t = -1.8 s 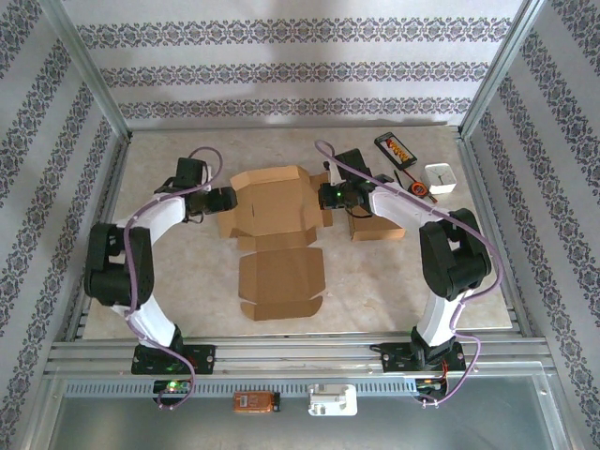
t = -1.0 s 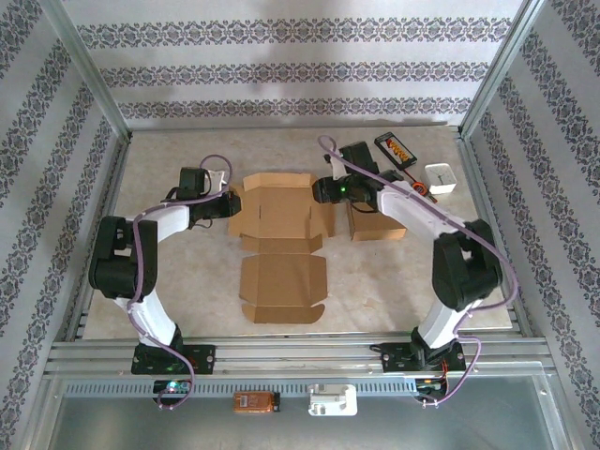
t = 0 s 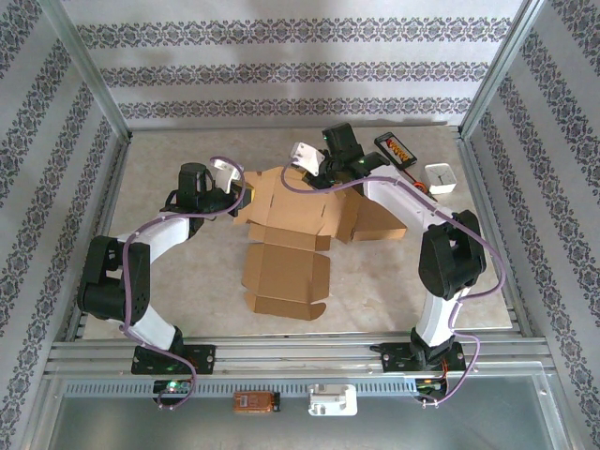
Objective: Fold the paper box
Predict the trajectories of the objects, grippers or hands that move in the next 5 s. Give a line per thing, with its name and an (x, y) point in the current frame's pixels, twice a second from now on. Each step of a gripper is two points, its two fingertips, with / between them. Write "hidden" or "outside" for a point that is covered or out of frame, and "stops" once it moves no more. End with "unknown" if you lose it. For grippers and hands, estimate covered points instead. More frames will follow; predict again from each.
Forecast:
unfolded brown cardboard box: (292, 236) (286, 235) (287, 228) (292, 219) (287, 237) (295, 231) (293, 225) stops
robot's left gripper: (254, 191)/(254, 191) (254, 189)/(255, 190) (228, 170)/(238, 169) (233, 190)/(237, 186) (247, 180)/(248, 179) (268, 182)/(268, 181) (270, 178)/(270, 177) (254, 183)/(260, 180) (246, 210)/(257, 209) (254, 207)/(264, 205) (268, 200)/(271, 199)
robot's right gripper: (305, 176)/(307, 172) (305, 178)/(307, 173) (299, 153)/(299, 153) (298, 170)/(298, 169) (293, 181)/(293, 180) (297, 177)/(297, 175) (295, 172)/(295, 171) (299, 171)/(299, 169) stops

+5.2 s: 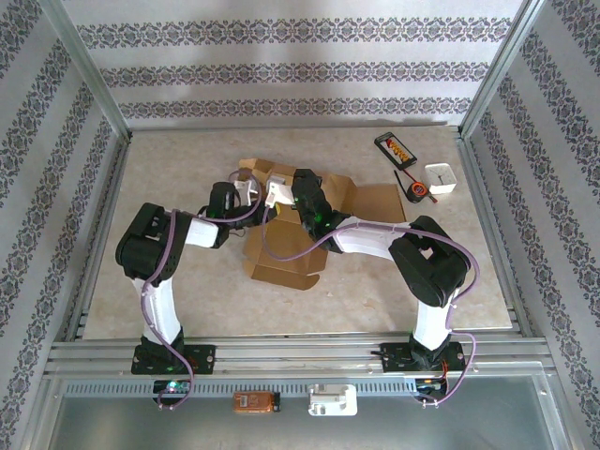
unfolded brown cardboard box: (293, 222) (293, 222) (293, 222) (299, 224) (298, 224) (295, 225) (293, 230) (292, 231) (289, 231) (295, 234) (304, 242)
robot's left gripper: (275, 209)/(279, 208) (252, 199)/(266, 199) (260, 207)/(268, 207) (276, 209)/(279, 209) (282, 209)/(289, 209) (232, 180)/(249, 184) (248, 176)/(261, 187) (250, 188)/(254, 192) (251, 184)/(251, 184) (259, 188)/(259, 188) (269, 197)/(270, 198)
robot's right gripper: (301, 172)/(301, 171) (301, 172)/(301, 171) (301, 173)/(301, 171) (302, 172)/(302, 170) (303, 172)/(303, 171) (305, 174)/(305, 172) (298, 176)/(298, 175) (295, 178)/(296, 176) (288, 190)/(290, 175) (282, 186)/(298, 166) (305, 182)/(320, 182)

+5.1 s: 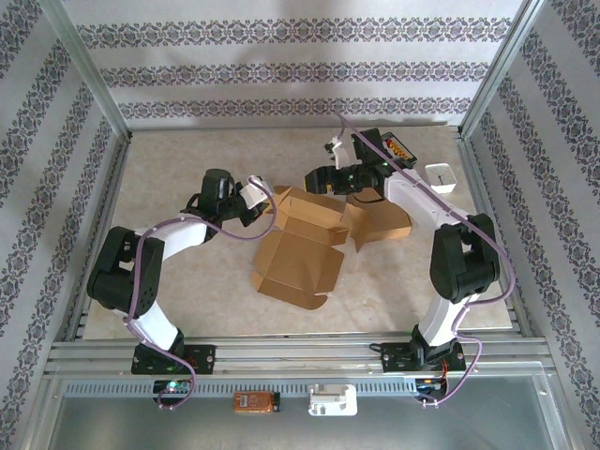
unfolded brown cardboard box: (306, 244) (306, 252) (298, 254) (294, 256) (293, 255) (298, 249) (301, 258) (301, 260) stops
robot's left gripper: (269, 199)/(270, 199) (268, 204)/(269, 205) (268, 202)/(268, 202) (272, 198)/(273, 198) (275, 200)/(275, 200) (283, 197)/(285, 199) (284, 221)/(289, 222) (273, 216)/(286, 225) (245, 204)/(259, 221) (264, 209)/(270, 226) (283, 210)/(285, 225)
robot's right gripper: (305, 186)/(319, 187) (299, 205)/(311, 206) (296, 201)/(311, 200) (294, 207)/(313, 203) (299, 214)/(310, 213) (304, 206)/(317, 198) (305, 218)/(316, 206) (307, 223)/(316, 208) stops

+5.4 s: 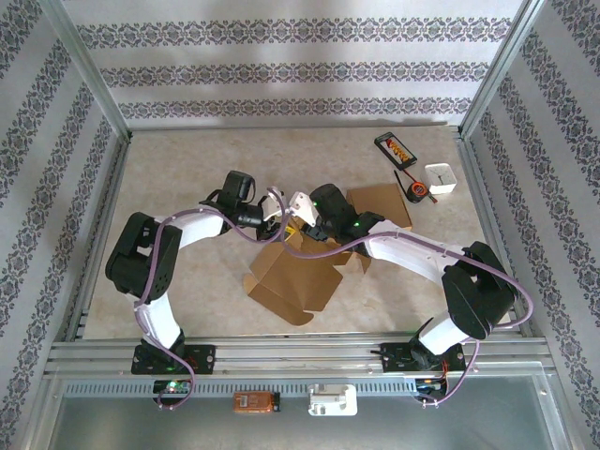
unfolded brown cardboard box: (302, 263) (299, 255) (297, 247) (296, 247) (292, 243) (292, 242) (295, 244) (298, 250) (301, 257) (302, 254) (302, 249)
robot's left gripper: (292, 217)/(294, 232) (298, 211)/(301, 217) (298, 207)/(300, 209) (298, 206)/(300, 210) (302, 201)/(306, 207) (304, 199)/(305, 200) (300, 198)/(301, 199) (281, 215)/(295, 221) (254, 186)/(281, 190) (274, 204)/(294, 201) (271, 209)/(284, 206)
robot's right gripper: (305, 224)/(315, 208) (305, 224)/(316, 206) (304, 214)/(324, 196) (308, 205)/(322, 203) (303, 206)/(315, 205) (304, 203)/(316, 203) (308, 197)/(325, 198) (329, 179)/(347, 187) (326, 213)/(345, 224) (327, 217)/(342, 228) (317, 207)/(330, 213)

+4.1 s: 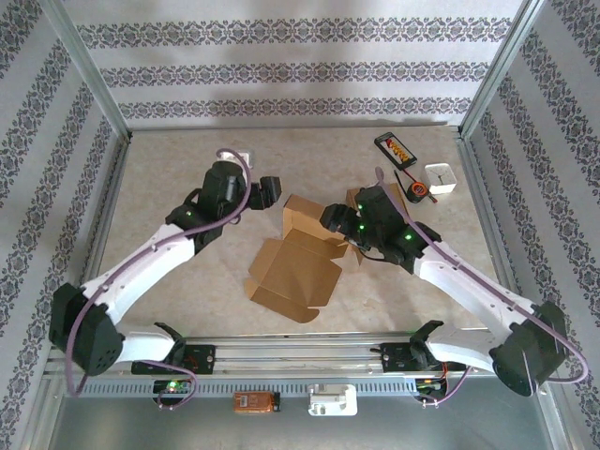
unfolded brown cardboard box: (302, 258) (302, 253) (302, 248) (302, 245) (302, 245) (302, 245) (297, 247) (295, 248) (295, 248) stops
robot's left gripper: (253, 182)/(277, 182) (277, 202)/(295, 199) (266, 211)/(279, 208) (256, 205)/(274, 199) (256, 206)/(273, 199) (259, 207)/(274, 199) (263, 206)/(277, 199) (262, 206)/(276, 199) (262, 205)/(276, 199) (261, 205)/(275, 198) (244, 200)/(264, 194)
robot's right gripper: (325, 217)/(345, 229) (327, 215)/(341, 225) (314, 204)/(327, 209) (324, 198)/(342, 204) (318, 219)/(336, 224) (317, 223)/(334, 228) (303, 227)/(320, 229) (305, 223)/(326, 223) (337, 213)/(362, 208) (333, 213)/(338, 212) (334, 209)/(338, 209)

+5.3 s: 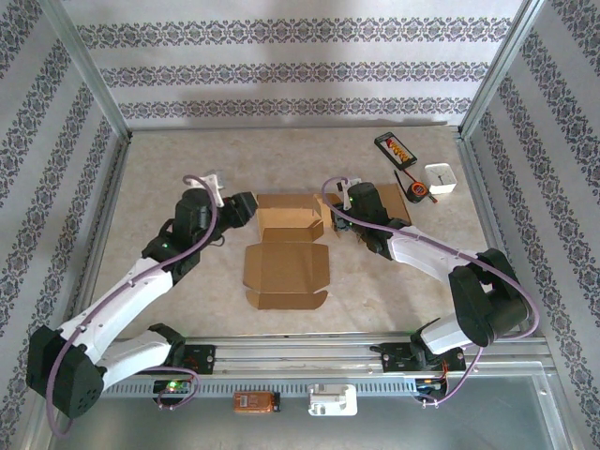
unfolded brown cardboard box: (289, 250) (289, 250) (288, 250) (288, 247) (288, 245) (288, 247) (289, 249) (291, 251) (292, 254) (298, 252) (304, 250)
robot's left gripper: (242, 200)/(254, 197) (291, 251)/(301, 252) (301, 265)/(303, 265) (310, 265)/(310, 265) (313, 262)/(313, 262) (308, 258)/(312, 259) (271, 225)/(285, 224) (235, 196)/(251, 188) (255, 209)/(266, 201) (264, 210)/(274, 203) (261, 211)/(272, 203)
robot's right gripper: (334, 208)/(338, 207) (334, 214)/(341, 212) (333, 219)/(334, 219) (330, 217)/(333, 217) (322, 226)/(326, 226) (325, 240)/(329, 240) (326, 238)/(330, 238) (324, 239)/(327, 239) (320, 237)/(324, 237) (300, 234)/(308, 234) (289, 241)/(308, 239)

